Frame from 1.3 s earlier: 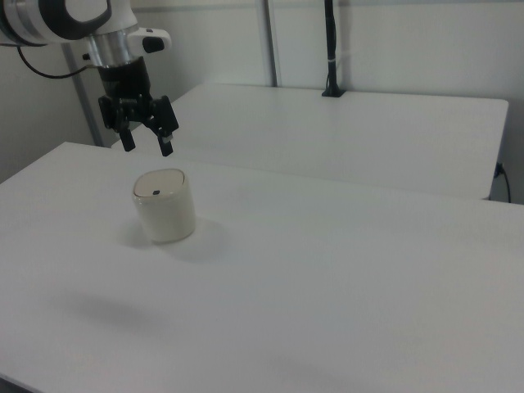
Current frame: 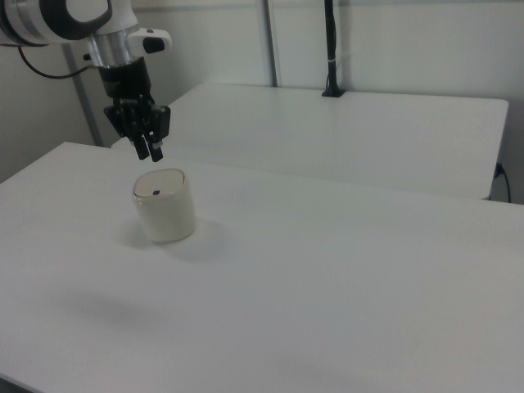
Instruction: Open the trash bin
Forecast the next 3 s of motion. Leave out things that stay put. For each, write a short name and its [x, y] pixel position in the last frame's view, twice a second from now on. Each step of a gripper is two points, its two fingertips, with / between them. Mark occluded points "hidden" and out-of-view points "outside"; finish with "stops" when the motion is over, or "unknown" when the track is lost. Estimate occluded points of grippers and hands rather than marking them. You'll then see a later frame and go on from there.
cream trash bin lid: [159, 183] [159, 183] [159, 183] [159, 183] [159, 180] [158, 169] [157, 158]
gripper: [159, 160]/[147, 158] [160, 157]/[159, 157] [163, 169]/[163, 169] [163, 187]/[163, 187] [163, 190]/[162, 190] [160, 179]/[159, 179] [162, 155]/[160, 155]

